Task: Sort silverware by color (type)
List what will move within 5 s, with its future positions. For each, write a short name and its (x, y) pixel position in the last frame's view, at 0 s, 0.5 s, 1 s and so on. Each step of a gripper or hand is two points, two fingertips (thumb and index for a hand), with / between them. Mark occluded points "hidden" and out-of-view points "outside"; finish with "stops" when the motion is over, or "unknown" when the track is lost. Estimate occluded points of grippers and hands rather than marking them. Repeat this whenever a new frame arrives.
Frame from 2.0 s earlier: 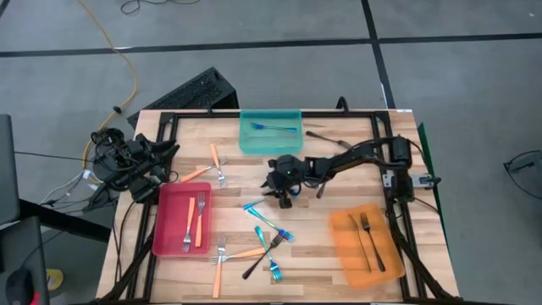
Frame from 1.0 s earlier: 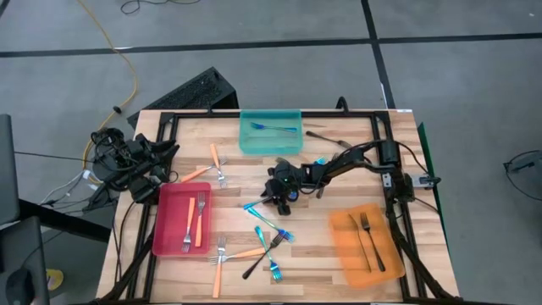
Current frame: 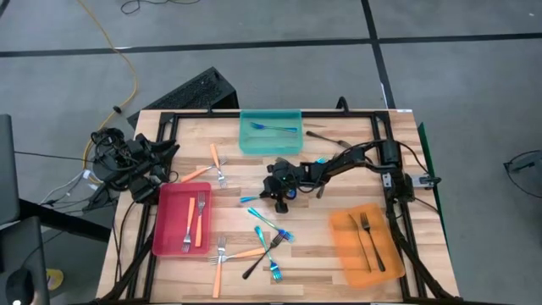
iridescent blue fork: (261, 197) (255, 200) (252, 199) (252, 189) (252, 174) (257, 156) (263, 143) (268, 136) (272, 128) stops
robot's right gripper: (260, 197)/(260, 197) (254, 201)/(254, 200) (252, 200)/(252, 199) (251, 190)/(250, 189) (253, 174)/(252, 173) (256, 157)/(256, 156) (261, 144)/(261, 143) (268, 131)/(268, 130) (272, 127)/(272, 126) stops

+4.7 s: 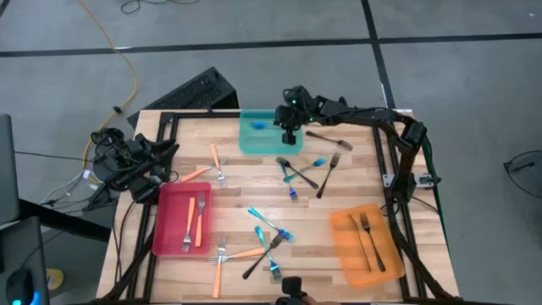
operator's hand: (302, 303)/(307, 298) (304, 303)/(312, 300) (305, 303)/(315, 301) outside (306, 299)/(317, 289) (306, 297)/(316, 287) (305, 296)/(316, 284) (303, 298)/(314, 288) (308, 301)/(319, 291) (309, 300)/(320, 290) (307, 297)/(318, 286)
robot's right gripper: (273, 124)/(273, 124) (270, 131)/(270, 130) (268, 131)/(268, 130) (268, 123)/(268, 122) (267, 130)/(267, 130) (268, 133)/(268, 132) (263, 130)/(263, 130) (264, 129)/(264, 129) (268, 126)/(268, 126) (271, 125)/(272, 125) (272, 131)/(272, 130)

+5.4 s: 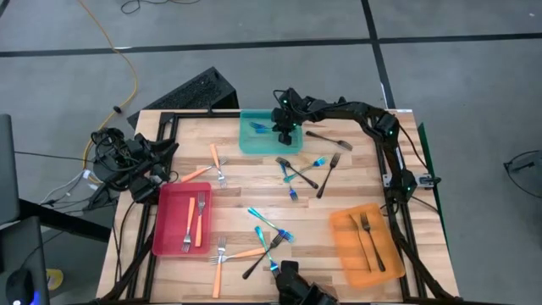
operator's hand: (307, 297)/(318, 286) (305, 296)/(315, 285) (302, 293)/(310, 282) (301, 291)/(307, 280) (300, 291)/(307, 279) (299, 290)/(306, 278) (304, 292)/(312, 281) (320, 299)/(330, 290) (351, 302)/(362, 296) outside outside
robot's right gripper: (272, 131)/(272, 130) (275, 131)/(275, 130) (277, 132)/(277, 131) (278, 133)/(278, 131) (279, 135)/(279, 132) (277, 132)/(278, 129) (277, 125)/(277, 122) (292, 123)/(292, 119) (318, 123)/(318, 120) (334, 146)/(335, 143) (310, 171)/(310, 167)

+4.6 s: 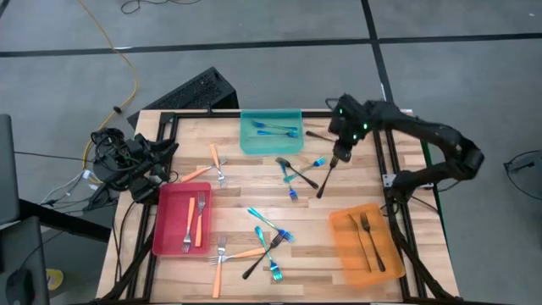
black fork: (297, 173) (297, 173) (297, 173) (297, 173) (299, 171) (299, 168) (298, 165) (297, 161) (298, 166) (305, 191) (318, 205)
robot's right gripper: (333, 152)/(334, 149) (302, 174)/(302, 170) (298, 168)/(299, 163) (291, 173)/(295, 164) (292, 170)/(296, 163) (295, 168)/(296, 165) (296, 167)/(296, 166) (292, 158)/(293, 158) (294, 161)/(294, 160) (297, 194)/(297, 193) (315, 207)/(316, 206)

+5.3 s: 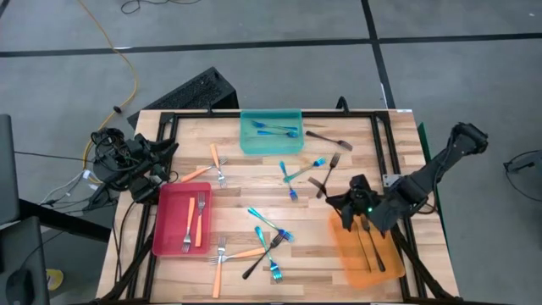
black fork: (329, 200) (350, 212) (366, 227) (368, 233) (364, 239) (361, 238) (360, 239) (359, 241) (357, 245) stops
robot's right gripper: (326, 200)/(326, 199) (347, 208)/(348, 208) (363, 223)/(363, 223) (367, 231)/(368, 231) (361, 237)/(361, 237) (358, 237)/(359, 236) (360, 239)/(362, 238) (360, 243)/(366, 239) (356, 239)/(363, 233) (333, 208)/(339, 201) (276, 223)/(276, 213)

